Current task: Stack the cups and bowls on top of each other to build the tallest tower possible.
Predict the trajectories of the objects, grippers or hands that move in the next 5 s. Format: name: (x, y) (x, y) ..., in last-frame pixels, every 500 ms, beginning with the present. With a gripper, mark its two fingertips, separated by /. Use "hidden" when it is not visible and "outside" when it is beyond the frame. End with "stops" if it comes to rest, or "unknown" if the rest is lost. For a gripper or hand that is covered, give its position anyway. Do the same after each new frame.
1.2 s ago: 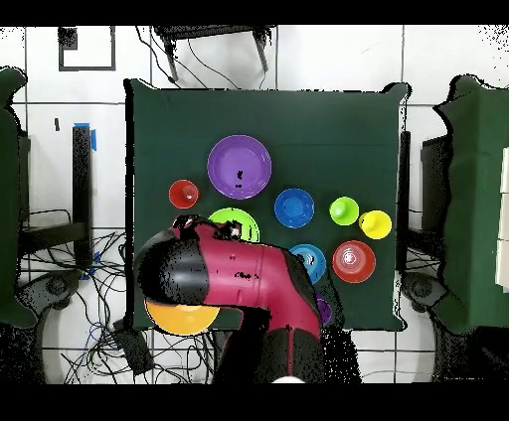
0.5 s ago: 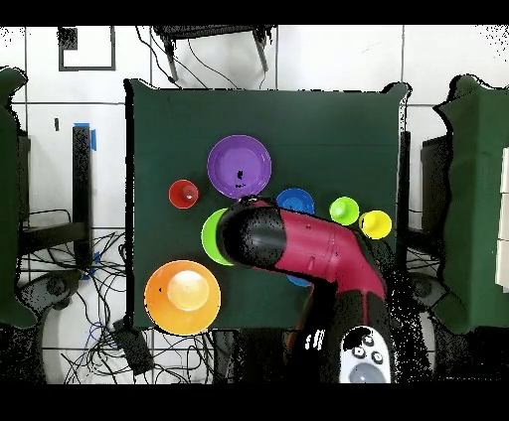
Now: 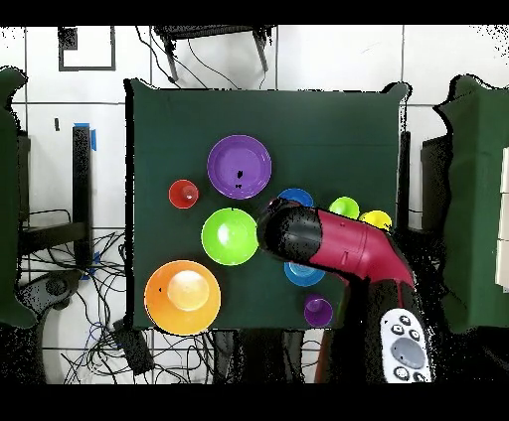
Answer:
purple bowl: (239, 167) (239, 167) (239, 167) (239, 167) (239, 167) (239, 167) (239, 166) (239, 163) (241, 158) stops
gripper: (286, 207)/(302, 213) (297, 210)/(313, 216) (288, 205)/(304, 209) (263, 205)/(279, 208) (247, 206)/(262, 211) (250, 201)/(264, 208) (262, 193)/(274, 202) (262, 191)/(272, 201) (257, 190)/(268, 200) stops

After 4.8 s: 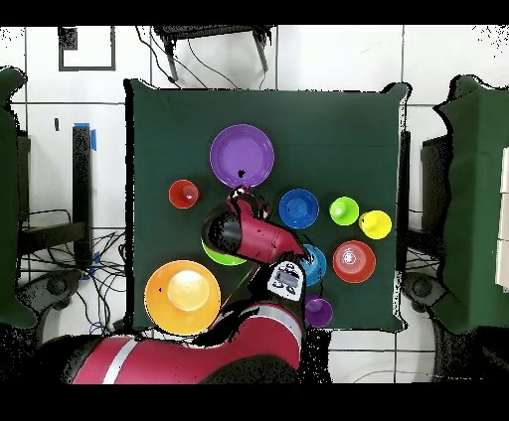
purple bowl: (242, 156) (239, 158) (239, 158) (239, 158) (239, 158) (244, 166) (239, 169) (237, 158) (236, 156) (256, 152) (264, 141)
gripper: (254, 189)/(265, 199) (258, 188)/(268, 198) (258, 181)/(268, 192) (256, 177)/(267, 188) (253, 182)/(263, 192) (250, 187)/(260, 198) (255, 189)/(256, 190) (255, 182)/(255, 182) (262, 171)/(262, 171) (284, 164)/(284, 164) (293, 154)/(293, 154)

